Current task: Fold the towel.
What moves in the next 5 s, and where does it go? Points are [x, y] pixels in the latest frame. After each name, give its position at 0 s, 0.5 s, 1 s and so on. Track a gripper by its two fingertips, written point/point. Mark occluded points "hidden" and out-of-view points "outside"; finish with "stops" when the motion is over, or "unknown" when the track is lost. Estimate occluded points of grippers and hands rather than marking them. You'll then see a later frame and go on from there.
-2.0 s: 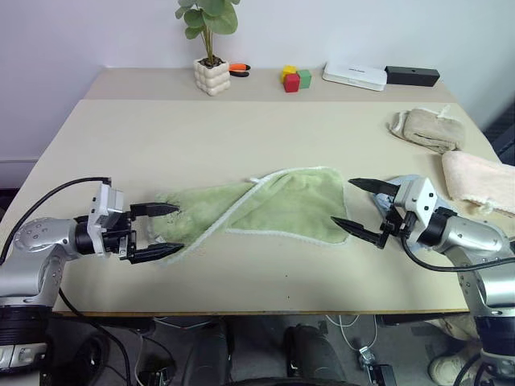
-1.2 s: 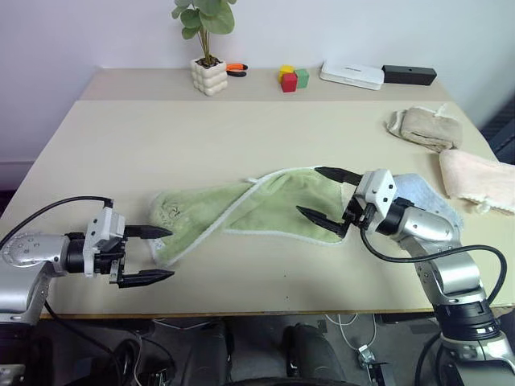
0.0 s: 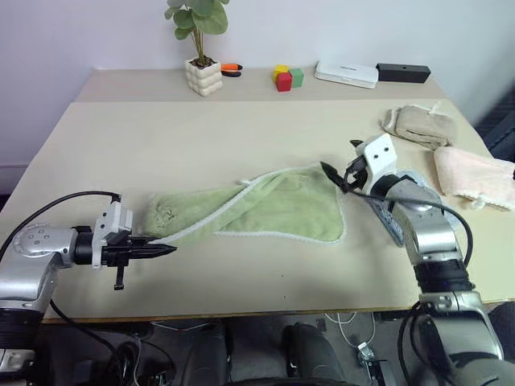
light green towel: [251, 208] [251, 209] [252, 209] [251, 209] [243, 176] [224, 81] [225, 175] [220, 200] [224, 200] [220, 196] [220, 194]
left gripper: [176, 247]/[177, 249] [179, 254]/[181, 256] [183, 254]/[184, 256] [183, 251]/[184, 253] [152, 156]/[154, 158] [109, 46]/[112, 49] [132, 193]/[134, 198] [116, 233]/[118, 237] [126, 191]/[127, 195] [129, 181]/[132, 184] [137, 175]/[141, 179]
right gripper: [349, 141]/[320, 162] [332, 148]/[313, 162] [319, 164]/[314, 168] [316, 167]/[314, 170] [327, 126]/[324, 129] [348, 34]/[346, 36] [326, 168]/[324, 171] [344, 220]/[343, 224] [337, 191]/[336, 195] [327, 166]/[326, 170] [324, 167]/[322, 170]

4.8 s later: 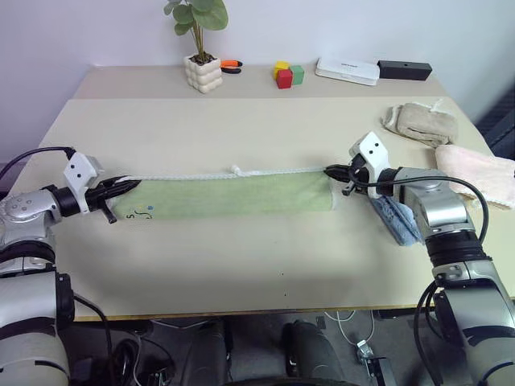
light green towel: [221, 195] [219, 192] [219, 192] [219, 192] [219, 192] [219, 192] [219, 192] [219, 192] [219, 192] [227, 193] [237, 194]
left gripper: [138, 178]/[142, 181] [135, 172]/[139, 175] [123, 159]/[128, 161] [120, 143]/[125, 145] [192, 167]/[196, 168] [146, 173]/[151, 174] [137, 166]/[156, 177] [153, 169]/[165, 194] [158, 176]/[167, 204] stops
right gripper: [325, 167]/[323, 170] [322, 167]/[319, 170] [325, 148]/[320, 152] [320, 129]/[315, 132] [288, 174]/[284, 176] [314, 171]/[310, 173] [327, 163]/[324, 160] [334, 200]/[328, 190] [330, 216]/[321, 195] [336, 213]/[328, 195] [344, 208]/[339, 196]

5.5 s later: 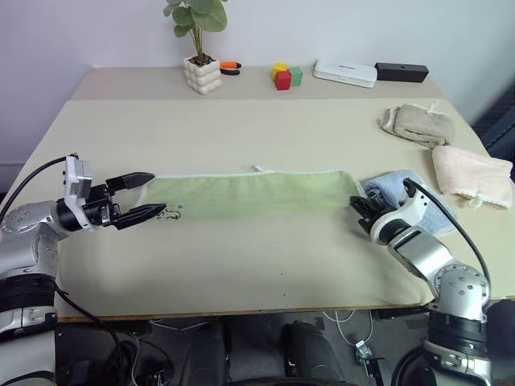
light green towel: [247, 195] [238, 194] [222, 195] [217, 195] [215, 195] [215, 195] [215, 195] [215, 195] [215, 195] [215, 195] [219, 193]
left gripper: [155, 175]/[167, 205] [155, 174]/[167, 204] [154, 183]/[167, 212] [153, 184]/[167, 214] [153, 182]/[167, 212] [157, 180]/[170, 210] [157, 182]/[171, 211] [157, 182]/[171, 211] [153, 192]/[169, 204] [150, 214]/[166, 201] [161, 218]/[173, 198]
right gripper: [352, 202]/[350, 197] [307, 187]/[305, 184] [253, 196]/[250, 196] [238, 198]/[231, 204] [233, 197]/[220, 209] [249, 160]/[235, 170] [246, 174]/[239, 179] [245, 177]/[230, 190] [265, 162]/[248, 191] [281, 157]/[267, 194] [292, 160]/[279, 196]

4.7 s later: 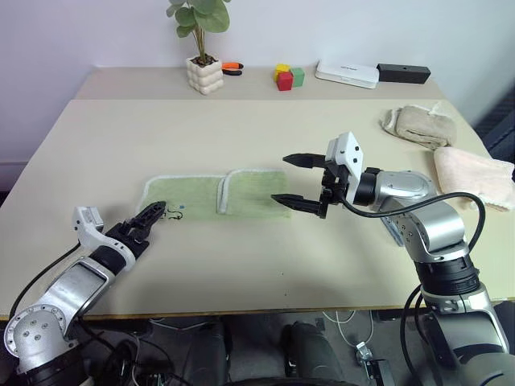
light green towel: [215, 195] [223, 191] [234, 187] [254, 189] [262, 191] [266, 191] [266, 191] [265, 191] [261, 192] stops
left gripper: [150, 224]/[166, 203] [172, 211]/[182, 194] [202, 192]/[206, 185] [250, 195]/[253, 193] [278, 197]/[285, 205] [268, 181]/[280, 197] [258, 159]/[264, 163] [265, 160]/[269, 161] [246, 173]/[251, 174] [219, 169]/[234, 166] [218, 177]/[228, 177]
right gripper: [282, 158]/[270, 196] [301, 161]/[287, 197] [323, 164]/[309, 199] [337, 165]/[320, 198] [347, 165]/[327, 197] [336, 155]/[318, 179] [304, 149]/[293, 159] [274, 163]/[270, 166] [289, 179]/[284, 182] [297, 178]/[278, 180] [310, 154]/[281, 162]

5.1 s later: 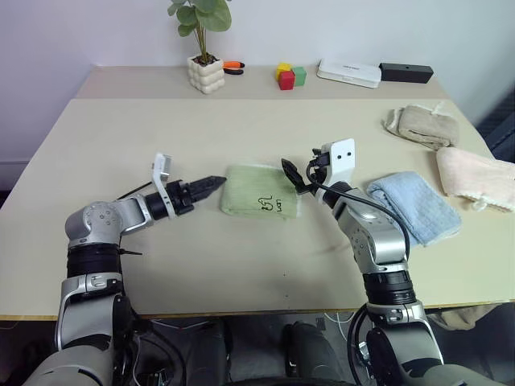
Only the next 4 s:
light green towel: [260, 191] [262, 191] [268, 189] [255, 179] [181, 178] [107, 178] [101, 175] [109, 174] [113, 175]
left gripper: [217, 179]/[227, 179] [227, 207]/[241, 196] [242, 195]/[246, 192] [230, 182]/[234, 179] [165, 188]/[166, 185] [100, 194]/[98, 191] [104, 193]/[102, 190] [117, 197]/[115, 187] [175, 184]/[182, 171]
right gripper: [313, 150]/[282, 158] [313, 150]/[281, 160] [315, 150]/[285, 162] [323, 165]/[302, 189] [320, 174]/[302, 200] [317, 183]/[303, 211] [319, 175]/[307, 205] [317, 169]/[304, 207] [313, 171]/[300, 207]

